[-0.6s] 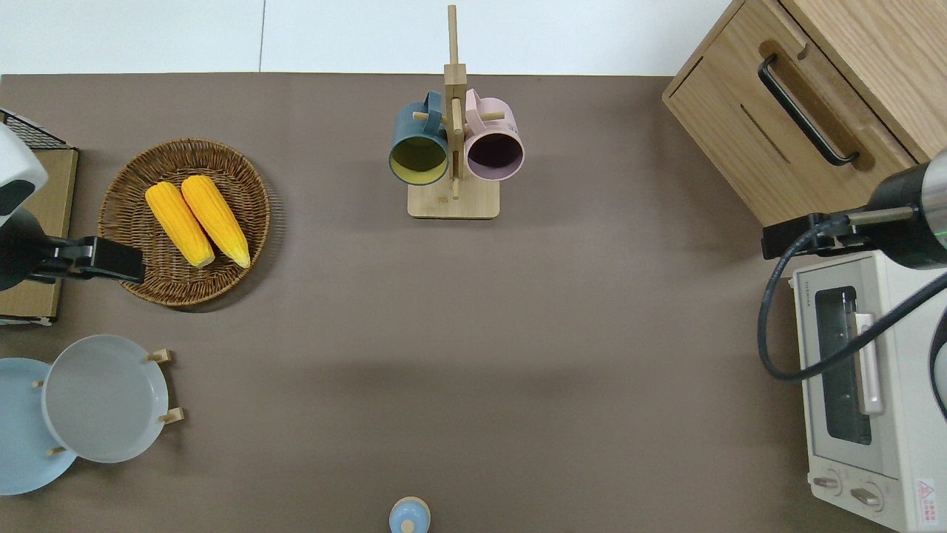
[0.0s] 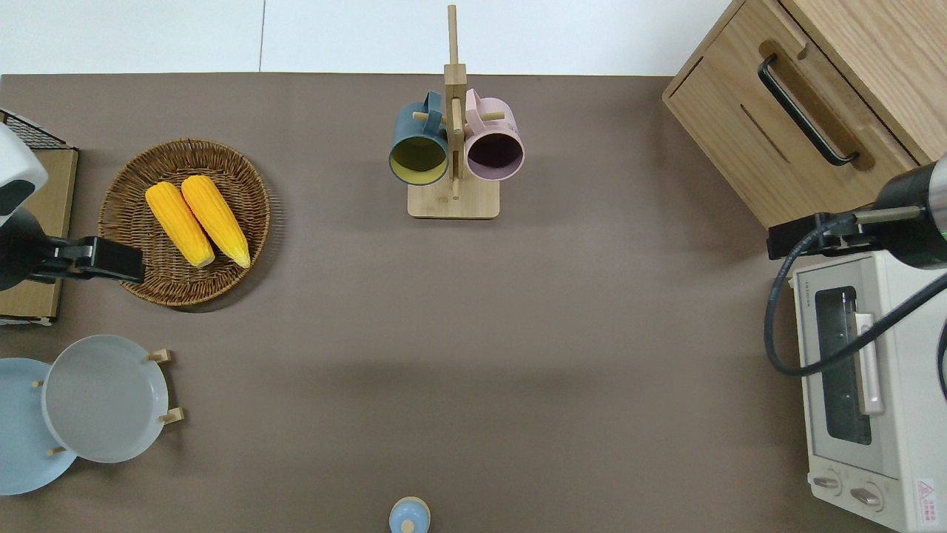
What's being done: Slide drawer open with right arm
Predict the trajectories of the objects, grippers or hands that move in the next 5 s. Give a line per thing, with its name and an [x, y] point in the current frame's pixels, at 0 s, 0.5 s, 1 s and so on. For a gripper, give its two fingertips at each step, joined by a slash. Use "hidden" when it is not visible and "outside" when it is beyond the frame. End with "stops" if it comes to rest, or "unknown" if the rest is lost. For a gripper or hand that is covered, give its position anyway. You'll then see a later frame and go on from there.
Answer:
robot's right gripper: [866, 244]/[779, 250] [875, 240]/[787, 246] [888, 218]/[791, 233] [874, 175]/[773, 209] [850, 116]/[762, 161] [821, 90]/[753, 139] [793, 97]/[743, 138] [802, 84]/[758, 122] [821, 81]/[778, 116] [823, 82]/[800, 101] [814, 88]/[806, 95]

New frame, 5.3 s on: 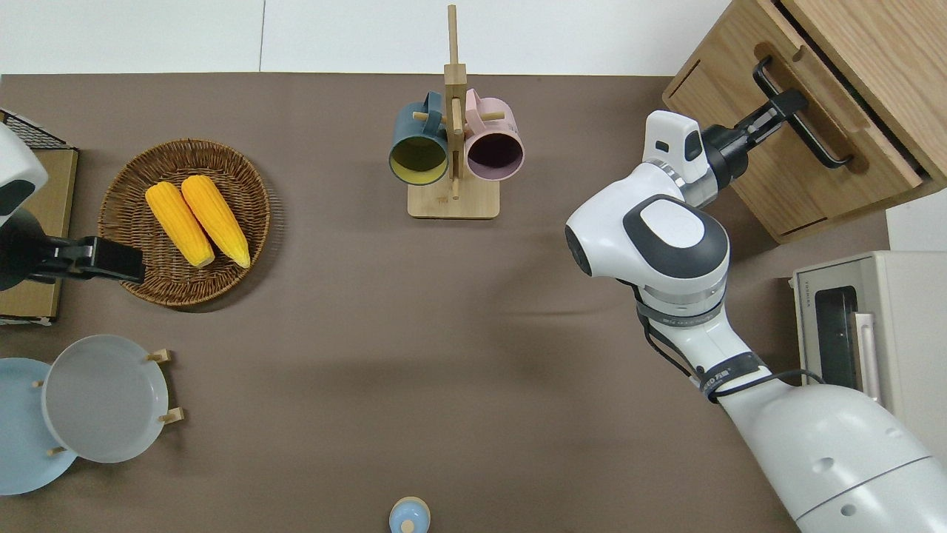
wooden drawer with black handle: [894, 50] [868, 67] [830, 92] [789, 115] [759, 135] [757, 139] stops
small green packet: hidden [827, 125] [789, 150] [747, 174] [715, 194] [713, 198] stops
robot's right gripper: [809, 91]/[804, 95] [781, 109]/[777, 112] [740, 135]/[737, 138] [687, 165]/[684, 168] [660, 181]/[657, 184] [652, 181]/[648, 185] [642, 174]/[622, 196] [640, 176]/[611, 202] [620, 191]/[570, 216] [686, 219]/[601, 233] [808, 235]/[712, 240]

